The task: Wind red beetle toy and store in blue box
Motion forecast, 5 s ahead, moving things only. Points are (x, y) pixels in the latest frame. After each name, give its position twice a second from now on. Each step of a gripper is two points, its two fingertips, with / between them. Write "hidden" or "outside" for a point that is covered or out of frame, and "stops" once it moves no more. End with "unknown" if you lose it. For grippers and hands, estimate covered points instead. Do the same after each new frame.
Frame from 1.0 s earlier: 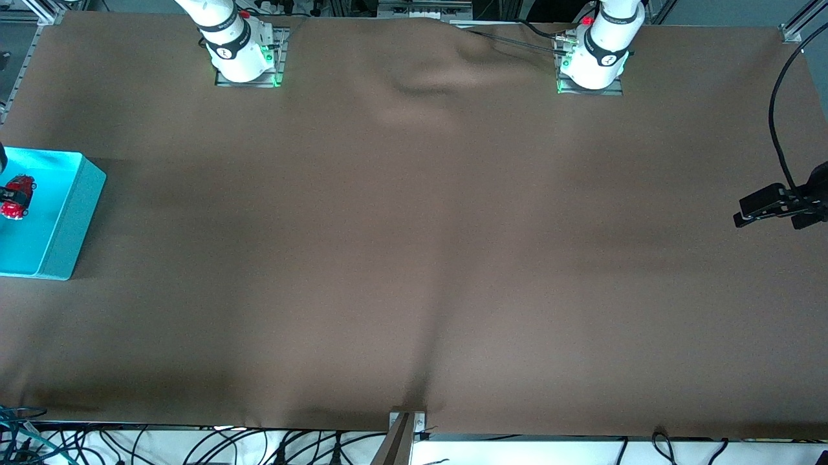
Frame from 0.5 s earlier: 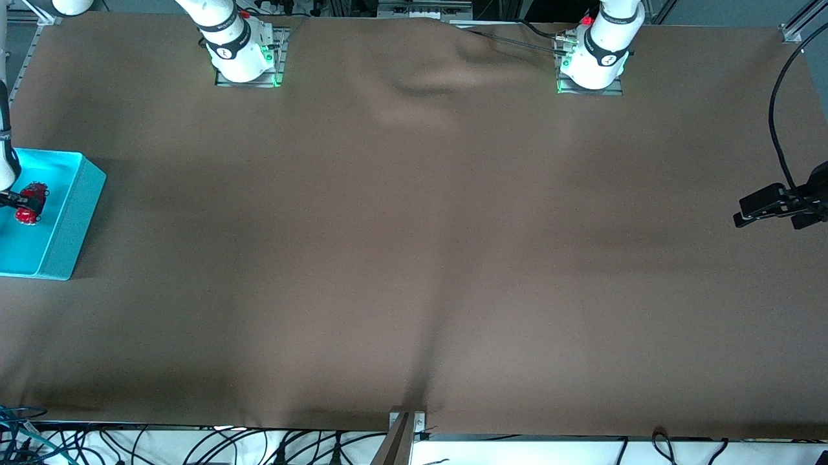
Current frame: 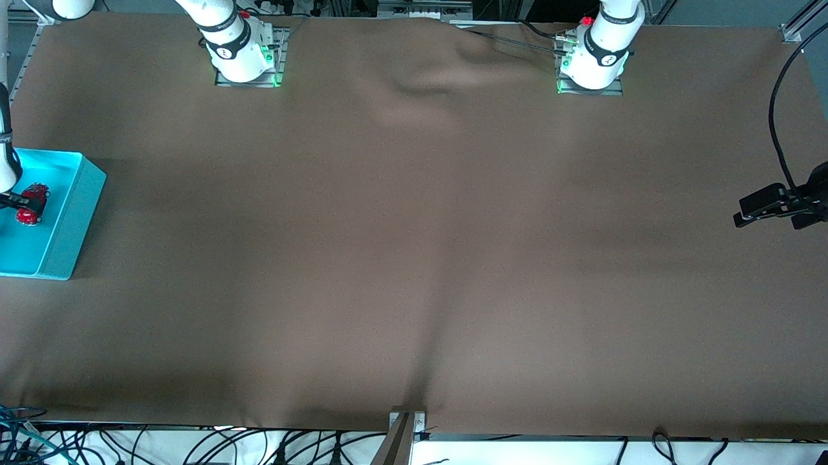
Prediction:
robot's right gripper: (23, 207)/(41, 210) (26, 209)/(45, 213) (10, 210)/(44, 216) outside/(35, 215) outside/(31, 203) outside/(21, 180) outside/(21, 168) outside/(27, 147) outside/(37, 136) (60, 149)/(106, 149) (121, 148)/(168, 150)

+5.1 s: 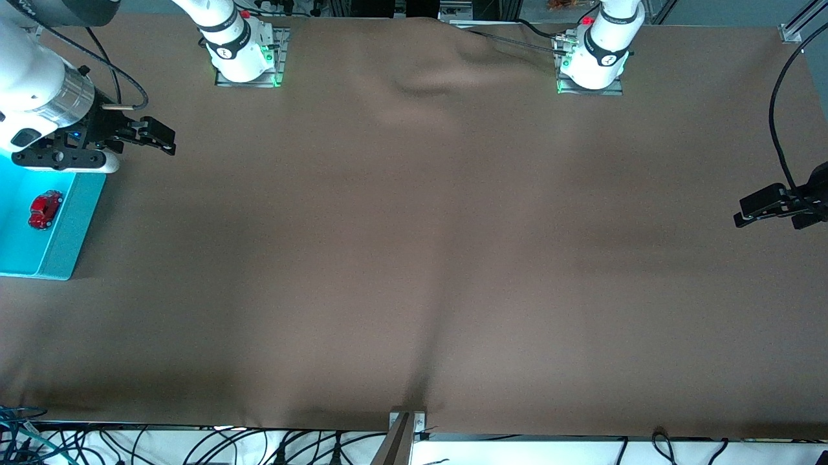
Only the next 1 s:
robot's right gripper: (122, 149)/(170, 150) (101, 153)/(151, 153) (84, 154)/(135, 151)

